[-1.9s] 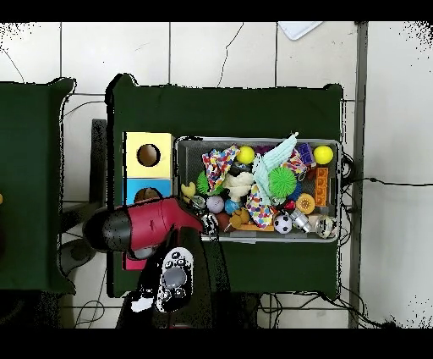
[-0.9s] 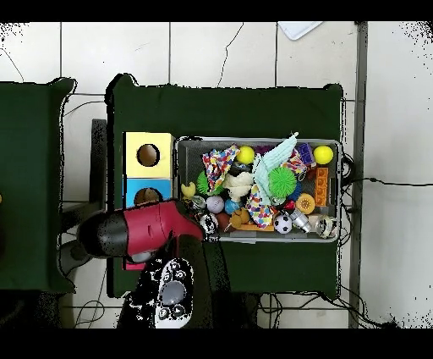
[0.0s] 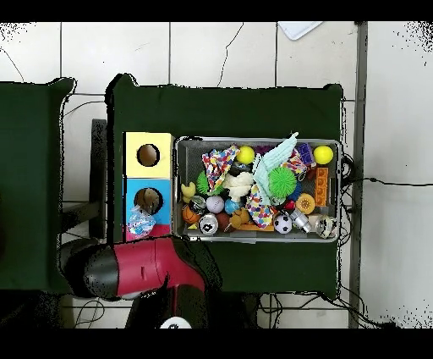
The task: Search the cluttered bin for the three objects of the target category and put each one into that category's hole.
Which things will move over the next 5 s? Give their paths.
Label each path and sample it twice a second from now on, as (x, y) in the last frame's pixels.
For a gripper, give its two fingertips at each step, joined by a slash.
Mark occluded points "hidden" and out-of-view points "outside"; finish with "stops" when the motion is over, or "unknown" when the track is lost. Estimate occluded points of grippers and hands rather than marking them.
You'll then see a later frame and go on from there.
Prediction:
gripper: (157, 255)/(157, 255) (142, 285)/(142, 285) (132, 293)/(132, 293) (132, 297)/(132, 297) (137, 297)/(137, 297) (131, 302)/(131, 302) (122, 305)/(122, 305) (121, 297)/(121, 297) (118, 289)/(118, 289) (112, 286)/(112, 286) (113, 280)/(113, 280)

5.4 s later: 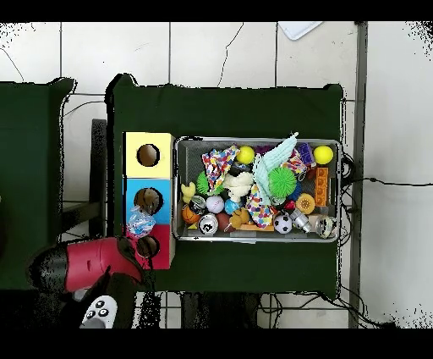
gripper: (119, 273)/(119, 273) (122, 270)/(122, 270) (123, 266)/(123, 266) (131, 260)/(131, 260) (134, 255)/(134, 255) (134, 252)/(134, 252) (135, 249)/(135, 249) (136, 246)/(136, 246) (139, 239)/(139, 239) (149, 220)/(149, 220) (154, 204)/(154, 204)

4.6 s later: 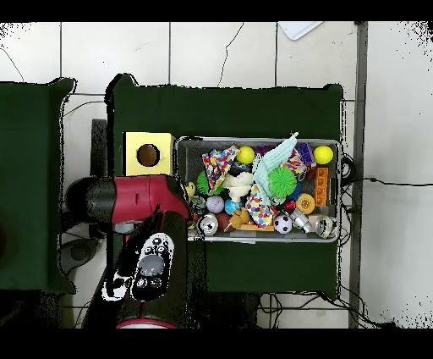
gripper: (152, 213)/(152, 213) (152, 199)/(152, 199) (164, 191)/(164, 191) (231, 176)/(231, 176) (279, 166)/(279, 166) (273, 160)/(273, 160) (257, 157)/(260, 157) (260, 148)/(275, 148) (260, 144)/(275, 144) (245, 152)/(259, 151) (240, 159)/(253, 157)

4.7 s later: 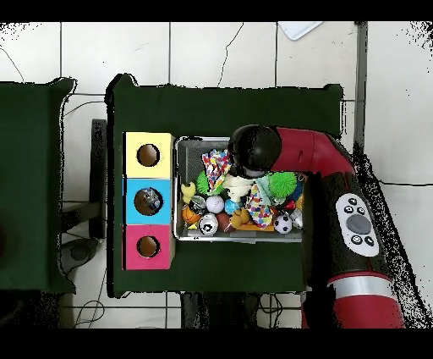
gripper: (243, 154)/(256, 153) (237, 164)/(250, 161) (235, 173)/(248, 170) (245, 166)/(248, 165) (248, 164)/(248, 164) (250, 162)/(250, 162) (258, 161)/(258, 161) (257, 153)/(273, 152) (257, 153)/(273, 152) (251, 152)/(266, 151) (245, 154)/(259, 152)

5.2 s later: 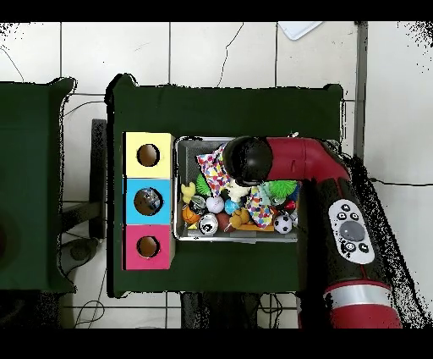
gripper: (244, 157)/(257, 155) (241, 163)/(254, 161) (238, 164)/(250, 162) (237, 163)/(249, 161) (239, 163)/(247, 161) (242, 162)/(242, 162) (243, 164)/(243, 164) (249, 167)/(249, 167) (252, 160)/(265, 158) (258, 160)/(273, 158) (251, 156)/(266, 154)

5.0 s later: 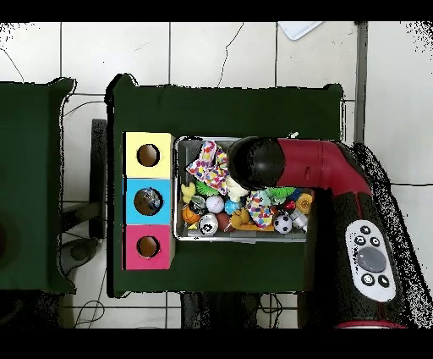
gripper: (253, 157)/(269, 155) (242, 159)/(256, 157) (234, 166)/(248, 163) (233, 169)/(246, 167) (236, 166)/(248, 163) (238, 164)/(250, 161) (239, 164)/(247, 162) (239, 164)/(246, 162) (245, 169)/(251, 168) (260, 177)/(267, 176) (256, 173)/(263, 172)

